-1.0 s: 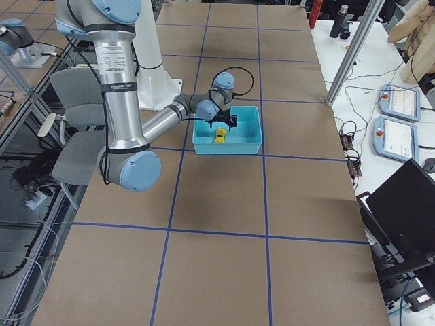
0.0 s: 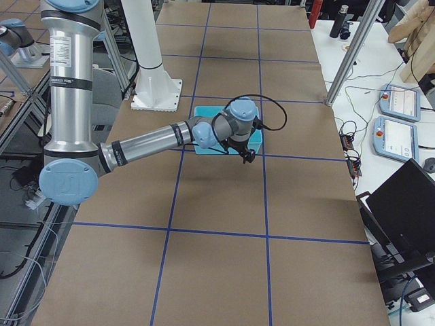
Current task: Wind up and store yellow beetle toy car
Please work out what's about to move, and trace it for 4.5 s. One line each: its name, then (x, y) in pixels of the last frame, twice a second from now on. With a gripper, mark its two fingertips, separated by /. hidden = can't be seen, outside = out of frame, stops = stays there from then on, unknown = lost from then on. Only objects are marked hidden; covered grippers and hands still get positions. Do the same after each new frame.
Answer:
robot's right gripper: (228, 152)/(245, 164) (226, 210)/(237, 231) (212, 238)/(215, 265) (228, 240)/(220, 266) (240, 232)/(232, 254) (242, 227)/(234, 249) (244, 221)/(236, 243) (245, 219)/(237, 241) (250, 209)/(243, 231) (249, 205)/(242, 227)

